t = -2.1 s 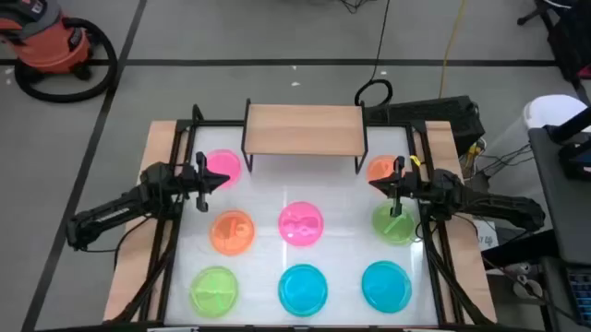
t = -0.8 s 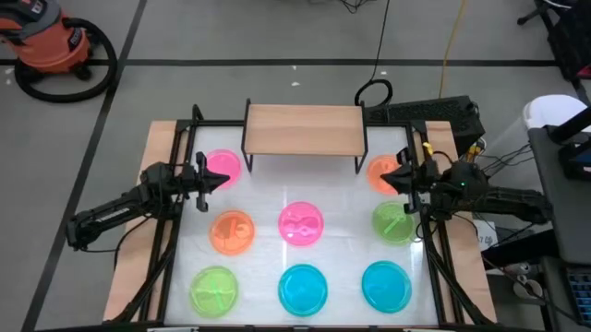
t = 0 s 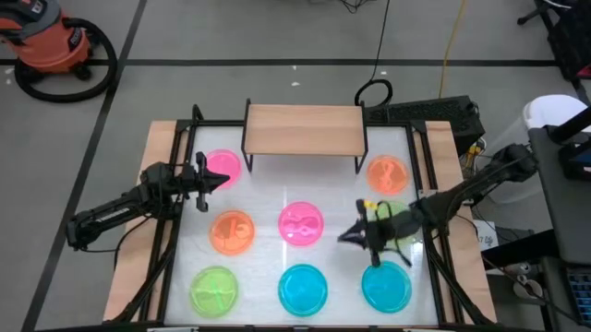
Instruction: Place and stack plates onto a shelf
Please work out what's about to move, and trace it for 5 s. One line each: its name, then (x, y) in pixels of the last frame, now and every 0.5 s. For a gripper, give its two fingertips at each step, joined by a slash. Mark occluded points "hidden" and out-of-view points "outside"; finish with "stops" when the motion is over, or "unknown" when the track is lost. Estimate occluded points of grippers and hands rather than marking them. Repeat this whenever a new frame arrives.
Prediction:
blue plastic plate: (303, 290) (303, 290) (303, 290) (303, 290) (302, 289) (299, 287) (296, 284) (293, 282) stops
robot's right gripper: (336, 242)/(336, 240) (327, 280)/(322, 268) (325, 289)/(318, 280) (327, 303)/(320, 294) (324, 299)/(316, 290) (322, 294)/(317, 289) (320, 289)/(318, 287) (320, 286)/(320, 286) (316, 287)/(316, 287) (317, 289)/(312, 283) (313, 287)/(308, 281)

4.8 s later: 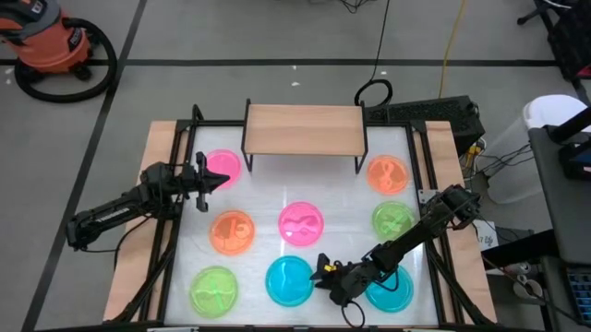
blue plastic plate: (290, 280) (286, 279) (286, 279) (286, 279) (286, 279) (288, 274) (288, 271) (291, 225) (308, 169) (331, 128) (331, 129)
robot's right gripper: (314, 285)/(308, 279) (315, 291)/(309, 285) (315, 297)/(309, 292) (313, 291)/(307, 287) (310, 281)/(304, 275) (308, 278)/(306, 277) (307, 281)/(307, 281) (308, 259)/(308, 259) (329, 146)/(329, 146) stops

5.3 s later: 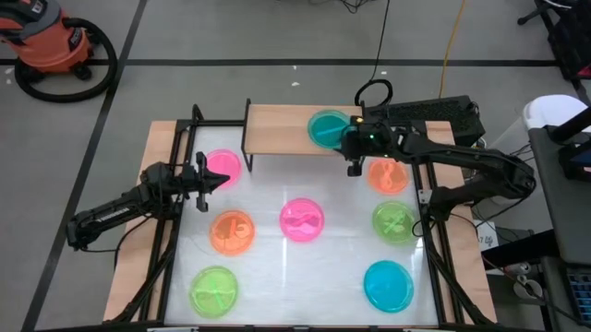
robot's left gripper: (230, 178)/(230, 179) (230, 178)/(230, 179) (230, 177)/(230, 178) (224, 169)/(224, 170) (229, 166)/(230, 168) (247, 205)/(247, 206) (239, 261)/(238, 264) (223, 262)/(223, 271) (211, 267)/(211, 274) stops
robot's right gripper: (333, 148)/(333, 141) (345, 172)/(344, 163) (356, 191)/(355, 182) (355, 192)/(353, 182) (354, 192)/(352, 183) (352, 194)/(351, 185) (352, 194)/(350, 185) (353, 202)/(351, 193) stops

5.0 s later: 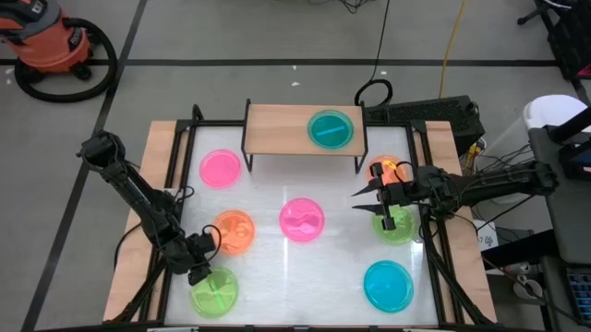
green plastic plate: (214, 292) (218, 295) (229, 302) (285, 211) (311, 159) (331, 119) (330, 126) (329, 132) stops
robot's left gripper: (210, 268)/(211, 274) (207, 279)/(207, 279) (228, 275)/(228, 275) (273, 188)/(273, 188) (305, 117)/(305, 117) (315, 103)/(316, 104) (312, 93)/(314, 97) (303, 117)/(303, 125) (277, 154)/(278, 161) (268, 154)/(269, 161) (263, 142)/(265, 148)
robot's right gripper: (352, 206)/(350, 196) (352, 206)/(350, 196) (354, 209)/(352, 199) (355, 211)/(353, 202) (356, 210)/(354, 201) (355, 210)/(354, 200) (351, 197)/(351, 188) (349, 185)/(351, 176) (359, 184)/(361, 176) (370, 192)/(373, 185) (371, 193)/(374, 187)

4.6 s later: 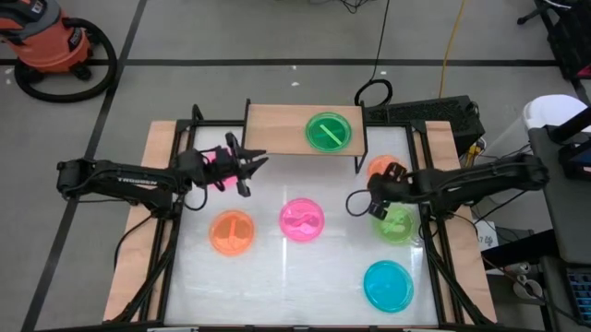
orange plastic plate: (388, 174) (388, 174) (388, 174) (389, 173) (389, 173) (378, 163) (360, 148) (341, 133) (335, 128) stops
robot's left gripper: (267, 151)/(268, 157) (262, 140)/(264, 145) (260, 137)/(263, 142) (259, 136)/(262, 141) (259, 136)/(262, 141) (259, 136)/(262, 140) (260, 137)/(262, 141) stops
robot's right gripper: (371, 193)/(375, 187) (371, 191)/(375, 185) (375, 190)/(379, 184) (378, 190)/(382, 185) (380, 185)/(380, 185) (377, 170)/(377, 170) (371, 142)/(371, 142) (337, 142)/(337, 142) (319, 149)/(319, 149) (329, 147)/(329, 147) (331, 145)/(331, 144)

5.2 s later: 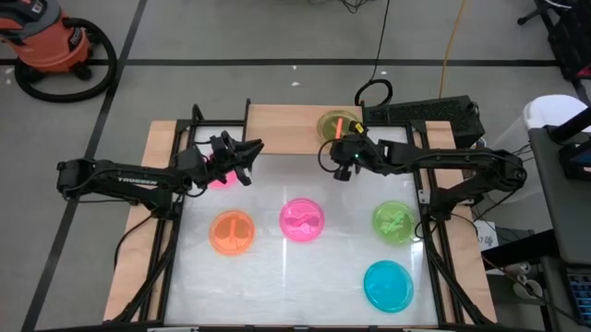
pink plastic plate: (302, 219) (302, 219) (302, 219) (302, 221) (301, 223) (301, 225) (307, 222) (307, 222) (308, 222) (313, 212) (329, 176)
robot's left gripper: (262, 140)/(264, 144) (272, 155)/(274, 160) (284, 187)/(284, 192) (294, 228)/(292, 234) (298, 234)/(294, 245) (295, 230)/(291, 241) (298, 232)/(294, 244) (294, 229)/(291, 240) (295, 238)/(294, 240) (300, 239)/(300, 239) (320, 177)/(320, 177)
robot's right gripper: (331, 147)/(333, 142) (332, 152)/(336, 142) (346, 172)/(349, 163) (353, 181)/(355, 171) (354, 187)/(355, 177) (355, 195)/(355, 184) (355, 194)/(355, 184) (354, 195)/(355, 185) (354, 195)/(355, 184) (354, 194)/(355, 184) (372, 212)/(369, 200)

